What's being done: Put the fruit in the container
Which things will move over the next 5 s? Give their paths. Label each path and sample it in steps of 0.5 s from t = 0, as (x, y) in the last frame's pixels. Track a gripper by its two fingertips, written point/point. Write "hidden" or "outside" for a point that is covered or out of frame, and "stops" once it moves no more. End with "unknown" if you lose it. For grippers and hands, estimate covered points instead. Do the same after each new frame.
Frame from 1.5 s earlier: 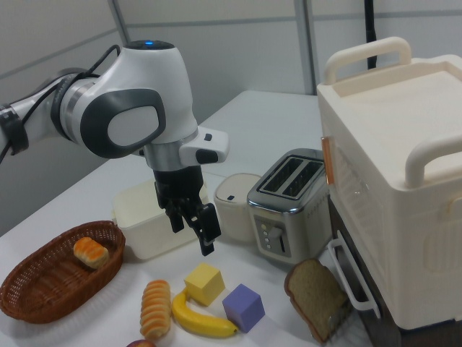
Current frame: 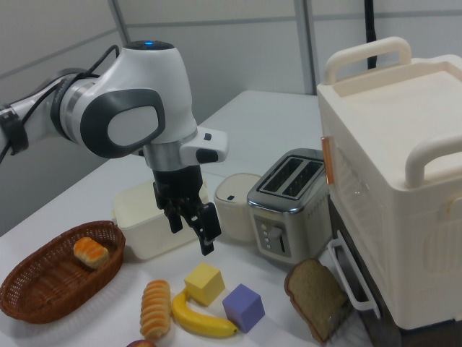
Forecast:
red apple: (142, 346) (142, 346) (142, 346) (142, 346) (142, 346) (142, 346) (141, 298) (139, 244) (142, 209) (151, 213) (161, 218)
gripper: (208, 252)/(180, 232) (208, 253)/(180, 233) (206, 254)/(178, 235) (176, 289)/(145, 275) (160, 332)/(126, 323) outside/(121, 346) outside (150, 297)/(122, 288) (156, 203)/(138, 189) (158, 200)/(146, 183) (172, 215)/(162, 199)

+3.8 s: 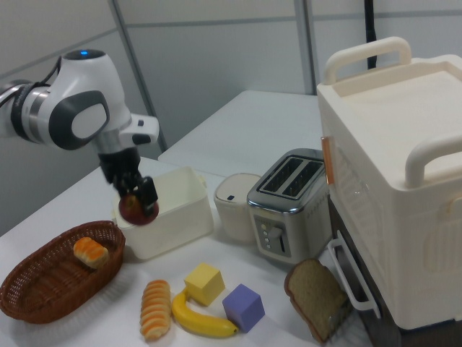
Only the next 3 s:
red apple: (139, 207) (148, 212) (158, 216) (168, 221) hidden hidden hidden
gripper: (149, 215)/(128, 203) (162, 198)/(149, 181) (166, 208)/(156, 191) (170, 217)/(160, 200) (171, 198)/(161, 178) (153, 205)/(140, 189) (184, 223)/(157, 206)

